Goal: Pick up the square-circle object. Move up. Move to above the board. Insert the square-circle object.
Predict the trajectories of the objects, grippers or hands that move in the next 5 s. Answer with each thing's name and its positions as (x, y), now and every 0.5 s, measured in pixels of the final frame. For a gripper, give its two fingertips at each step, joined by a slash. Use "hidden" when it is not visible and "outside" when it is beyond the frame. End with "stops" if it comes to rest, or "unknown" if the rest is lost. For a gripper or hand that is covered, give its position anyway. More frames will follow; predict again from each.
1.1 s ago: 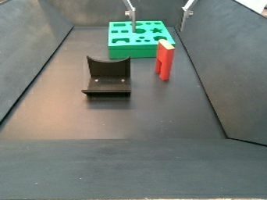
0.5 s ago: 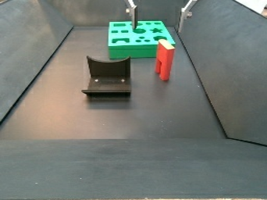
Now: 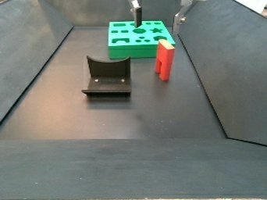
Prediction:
red square-circle peg: (164, 59) (164, 59) (164, 59) (164, 59) (164, 59) (164, 59) (165, 60) (166, 60) (169, 56) (176, 43) (182, 31)
gripper: (139, 27)/(172, 34) (143, 28)/(166, 38) (150, 34)/(168, 45) (160, 39)/(175, 50) (158, 44)/(173, 56) (158, 51)/(171, 63) (160, 55)/(168, 63) (163, 56)/(169, 61) (163, 56)/(168, 62) (164, 44)/(170, 49) (176, 34)/(183, 40)

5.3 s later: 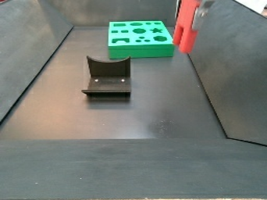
red square-circle peg: (186, 23) (177, 3) hidden hidden hidden hidden (161, 0) (159, 1) (156, 3) (154, 9) (153, 14)
gripper: (182, 21)/(191, 27) outside outside outside outside outside outside outside (148, 3)/(157, 2) (149, 9)/(158, 8) (148, 15)/(156, 15)

